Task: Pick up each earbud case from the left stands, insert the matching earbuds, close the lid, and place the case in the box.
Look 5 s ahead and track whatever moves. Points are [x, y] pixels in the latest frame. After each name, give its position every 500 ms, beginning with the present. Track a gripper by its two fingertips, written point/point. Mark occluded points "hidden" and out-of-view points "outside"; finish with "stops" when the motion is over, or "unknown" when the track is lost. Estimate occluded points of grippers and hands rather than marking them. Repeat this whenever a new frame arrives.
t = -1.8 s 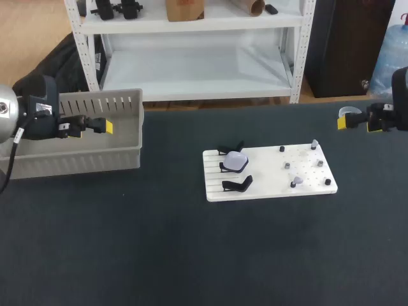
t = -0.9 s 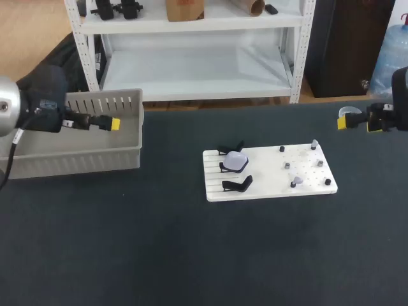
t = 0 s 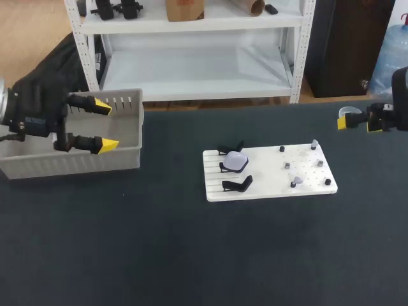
robot's left gripper: [110, 112]/[116, 143] [144, 118]/[147, 147] [187, 135]/[190, 160] [202, 134]/[205, 158] [217, 143]/[221, 167] [224, 146]/[229, 169] [228, 154]/[232, 173] [228, 155]/[232, 168] [229, 157]/[233, 168] [233, 158]/[236, 168] [234, 160]/[236, 166]

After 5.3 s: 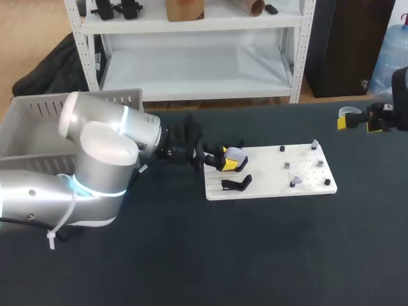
lavender earbud case: [234, 157] [233, 140] [245, 133] [254, 128] [256, 130] [252, 130] [240, 124] [228, 119] [217, 113] stops
robot's left gripper: [234, 158]/[236, 164] [233, 141]/[234, 148] [246, 134]/[247, 140] [254, 128]/[256, 135] [258, 132]/[259, 139] [256, 135]/[257, 143] [241, 126]/[242, 133] [234, 116]/[235, 124] [220, 116]/[220, 122] stops
robot's right gripper: [340, 125]/[368, 128] [339, 127]/[367, 130] [290, 138]/[318, 136] [267, 143]/[295, 141] [264, 137]/[290, 135] [266, 130]/[293, 128] [287, 138]/[315, 129] [303, 143]/[336, 133] [300, 145]/[336, 134] [301, 152]/[331, 141] [309, 148]/[322, 142]

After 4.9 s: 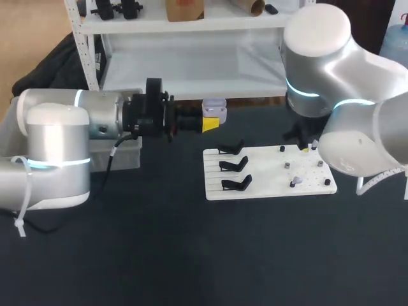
lavender earbud: [315, 144] hidden hidden hidden hidden [310, 126] [299, 122] [280, 114] [259, 106] [230, 96] [225, 101]
robot's right gripper: [308, 149]/[321, 143] [312, 149]/[325, 143] [314, 148]/[325, 143] [315, 148]/[321, 146] [317, 137]/[323, 134] [310, 127]/[317, 124] [309, 127]/[315, 124] [295, 123]/[303, 121] [253, 105]/[261, 106] [230, 97]/[238, 97] [218, 102]/[225, 103]

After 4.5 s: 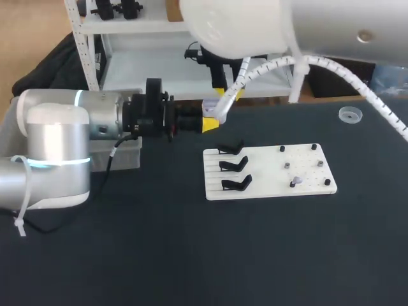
lavender earbud: [230, 96] [225, 101] [221, 106] [216, 111] [215, 111] [218, 112] stops
robot's right gripper: [230, 97]/[238, 97] [218, 102]/[225, 103] [221, 106]/[228, 107] [218, 108]/[225, 109] [218, 107]/[225, 108] [219, 112]/[226, 113] [209, 107]/[234, 111] [220, 111]/[264, 118] [239, 115]/[285, 126] [266, 142]/[312, 147] [288, 167]/[332, 170]

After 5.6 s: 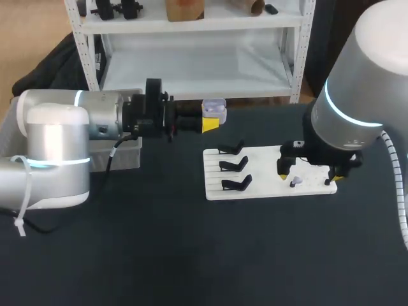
lavender earbud: [297, 181] [297, 181] [297, 181] [297, 181] [297, 181] [297, 181] [297, 181] [297, 181] [297, 179] [297, 176] [285, 162]
robot's right gripper: [287, 176]/[330, 178] [283, 185]/[322, 183] [287, 186]/[311, 185] [292, 186]/[308, 185] [293, 185]/[307, 184] [293, 185]/[301, 184] [294, 186]/[305, 185] [295, 187]/[305, 187] [294, 186]/[304, 185] [295, 183]/[301, 183] [287, 167]/[293, 166]

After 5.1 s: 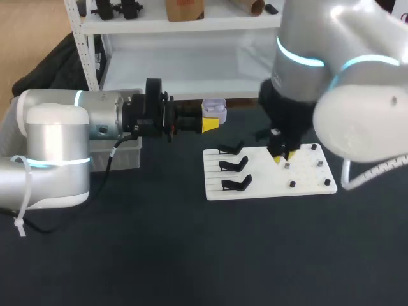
lavender earbud: [282, 159] [248, 127] [224, 109] [213, 103] [213, 105] [212, 107] [212, 108] stops
robot's right gripper: [280, 161]/[287, 159] [243, 126]/[249, 122] [218, 109]/[224, 105] [207, 104]/[213, 100] [210, 105]/[215, 102] [210, 109]/[216, 105] [209, 109]/[215, 104] [207, 110]/[215, 103] [205, 83]/[216, 77] [221, 93]/[232, 90] [222, 100]/[232, 97]

